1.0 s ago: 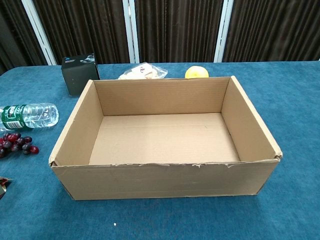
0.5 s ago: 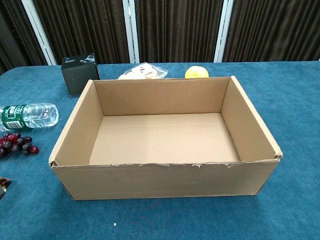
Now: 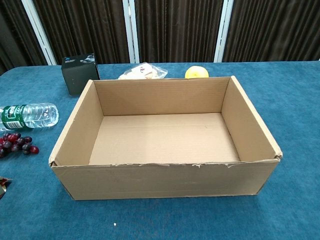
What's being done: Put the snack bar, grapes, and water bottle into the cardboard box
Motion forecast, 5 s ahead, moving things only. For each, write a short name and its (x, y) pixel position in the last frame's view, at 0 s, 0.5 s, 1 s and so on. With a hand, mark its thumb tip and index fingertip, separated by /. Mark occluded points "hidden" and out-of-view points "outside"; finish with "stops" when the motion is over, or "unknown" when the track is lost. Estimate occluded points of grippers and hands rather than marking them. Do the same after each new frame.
gold and red wrapped snack bar: (3, 187) (3, 187) hidden (56, 56) (120, 132) (135, 151) stops
bunch of dark red grapes: (15, 145) (15, 145) (15, 145) (15, 145) (15, 145) (15, 145) (15, 145) (15, 145) (8, 145) (4, 123) (60, 70)
five-fingered robot hand: outside outside outside (64, 79)/(65, 21) (118, 130)/(146, 63) (53, 117)/(87, 39) outside (18, 123)/(0, 107) (4, 147)/(6, 123) outside (81, 41)/(86, 13)

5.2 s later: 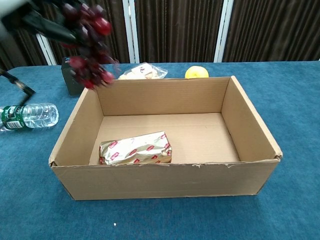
bunch of dark red grapes: (89, 46) (131, 154) (159, 160) stops
clear water bottle with green label: (26, 116) (26, 116) (26, 116) (26, 116) (26, 116) (27, 117) (25, 92) (24, 37) (96, 48) (150, 102) (157, 114)
five-fingered robot hand: (81, 41)/(86, 13) (100, 125)/(131, 60) (45, 103)/(76, 32) outside outside (18, 134)/(25, 100) (23, 107)/(17, 79) (30, 50)/(19, 24) (104, 64)/(101, 31) (155, 120)/(166, 83) (123, 113)/(150, 53)

